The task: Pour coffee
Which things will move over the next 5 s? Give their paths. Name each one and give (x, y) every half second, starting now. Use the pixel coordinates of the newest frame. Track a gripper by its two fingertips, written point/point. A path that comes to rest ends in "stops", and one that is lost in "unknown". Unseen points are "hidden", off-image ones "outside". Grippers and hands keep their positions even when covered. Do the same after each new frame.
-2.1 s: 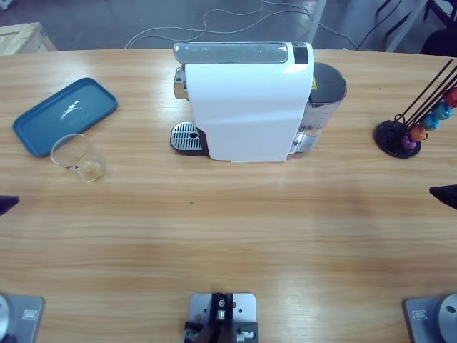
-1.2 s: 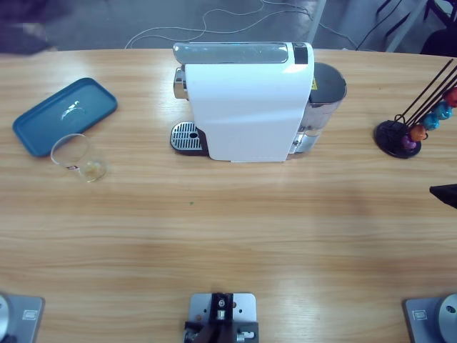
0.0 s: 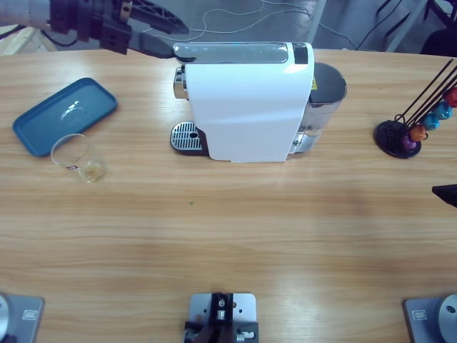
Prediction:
chrome coffee machine lid: (231, 53) (232, 51) (281, 27) stops
left gripper: (179, 55)/(189, 31) (182, 52)/(186, 49) outside (68, 96)/(42, 58) (39, 132)/(8, 89) (40, 131)/(8, 88) (41, 133)/(10, 90) (41, 134)/(10, 91) (38, 137)/(7, 93) (38, 144)/(7, 101) (37, 149)/(6, 107)
right gripper: (431, 189)/(456, 146) (433, 189)/(456, 146) outside (425, 99)/(456, 77) (431, 102)/(456, 80) (439, 103)/(456, 84) (442, 101)/(456, 86) (445, 99)/(456, 88) (445, 100)/(456, 89) outside outside

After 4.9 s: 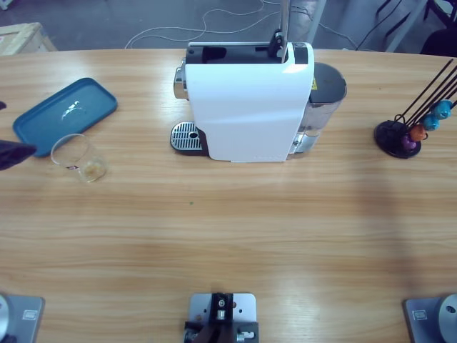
chrome coffee machine lid: (284, 25) (284, 25) (284, 25) (284, 25) (284, 25) (284, 25) hidden (284, 25) (268, 31) (248, 39) (228, 47)
red coffee capsule: hidden hidden (184, 36) (203, 41) (208, 47) hidden hidden hidden hidden hidden hidden
left gripper: (37, 149)/(6, 106) (34, 155)/(4, 112) (25, 154)/(0, 111) (26, 162)/(0, 119) (28, 167)/(0, 124) (29, 168)/(0, 125) (26, 168)/(0, 125) (24, 167)/(0, 125) (21, 172)/(0, 130) (18, 178)/(0, 136) (14, 184)/(0, 142)
right gripper: outside outside (193, 46)/(191, 30) (209, 49)/(209, 35) (214, 54)/(214, 40) (209, 59)/(218, 35) (242, 61)/(260, 20) outside outside outside (189, 44)/(191, 36)

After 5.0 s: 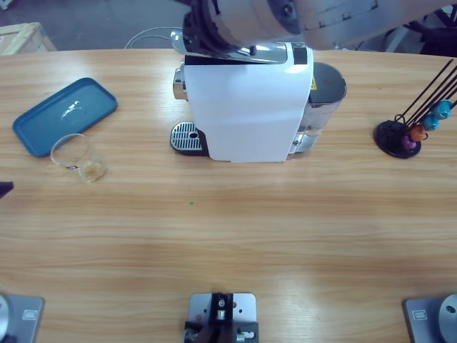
clear glass cup: (79, 157) (79, 157) (79, 157) (80, 158) (82, 160) (104, 159) (133, 149) (156, 136) (179, 124) stops
left gripper: (14, 184)/(0, 142) (17, 164)/(0, 127) (52, 151)/(29, 130) (82, 152)/(57, 140) (96, 159)/(70, 148) (125, 169)/(98, 149) (151, 162)/(128, 136) (169, 148)/(154, 123) (188, 135)/(180, 109) (193, 134)/(182, 106) (157, 112)/(138, 78)
right gripper: (189, 44)/(191, 36) (202, 58)/(205, 47) (253, 89)/(296, 69) (297, 117)/(362, 92) (320, 133)/(377, 111) (365, 158)/(417, 127) (389, 172)/(440, 135) (399, 180)/(449, 141) (408, 189)/(456, 148) (408, 189)/(456, 148) (408, 182)/(456, 142)

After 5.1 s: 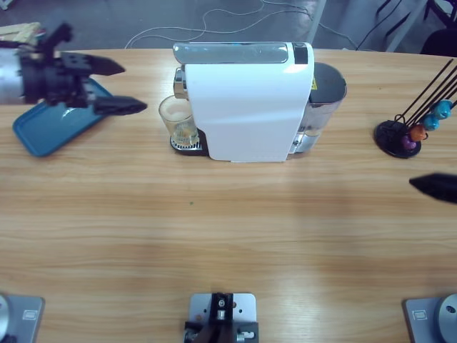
left gripper: (148, 106)/(126, 70) (102, 155)/(72, 118) (93, 154)/(61, 116) (93, 151)/(60, 113) (93, 147)/(60, 110) (95, 146)/(62, 109) (96, 145)/(62, 109) (96, 147)/(62, 111) (95, 151)/(61, 116) (94, 158)/(61, 122) (93, 165)/(60, 128)
right gripper: (408, 181)/(456, 140) outside (311, 16)/(313, 14) (304, 28)/(307, 25) (296, 41)/(299, 39) (296, 44)/(299, 42) (298, 44)/(301, 42) outside outside outside (359, 146)/(408, 108)

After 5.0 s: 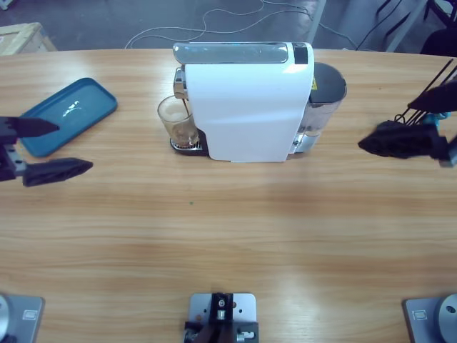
left gripper: (94, 164)/(60, 128) (86, 169)/(54, 133) (87, 155)/(53, 121) (87, 155)/(53, 120) (88, 157)/(54, 122) (87, 160)/(55, 124) (86, 164)/(56, 126) (99, 167)/(71, 130) (123, 172)/(99, 136) (144, 146)/(124, 106) (164, 131)/(145, 95)
right gripper: (358, 144)/(407, 106) (373, 177)/(416, 134) (376, 166)/(419, 125) (379, 166)/(422, 125) (385, 172)/(427, 130) (394, 179)/(435, 136) (404, 186)/(443, 142) (402, 188)/(442, 144) (396, 189)/(435, 146) (404, 199)/(441, 154) (399, 202)/(436, 157)

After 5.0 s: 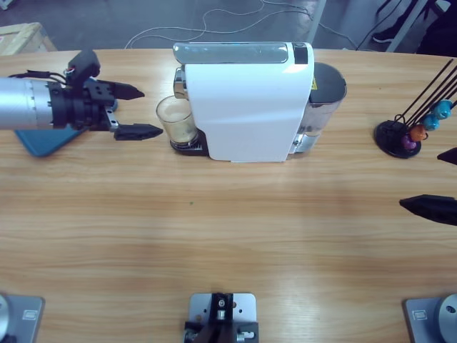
clear glass cup: (178, 121) (178, 121) (178, 121) (178, 121) (178, 123) (161, 123) (79, 110) (54, 106) (47, 104) (51, 103) (51, 103)
left gripper: (164, 131)/(145, 95) (173, 131)/(155, 96) (182, 131)/(166, 98) (192, 131)/(176, 96) (190, 129)/(178, 102) (174, 126)/(160, 101) (96, 107)/(73, 88) (69, 99)/(45, 88) (58, 94)/(35, 90) (56, 92)/(30, 85) (27, 89)/(0, 75)
right gripper: (399, 202)/(436, 157) (394, 205)/(430, 160) (389, 209)/(425, 163) (388, 210)/(423, 164) (388, 210)/(423, 164) (388, 207)/(423, 161) (386, 190)/(424, 147) (377, 188)/(416, 146) (369, 190)/(407, 149) (373, 194)/(412, 151) (383, 194)/(421, 152)

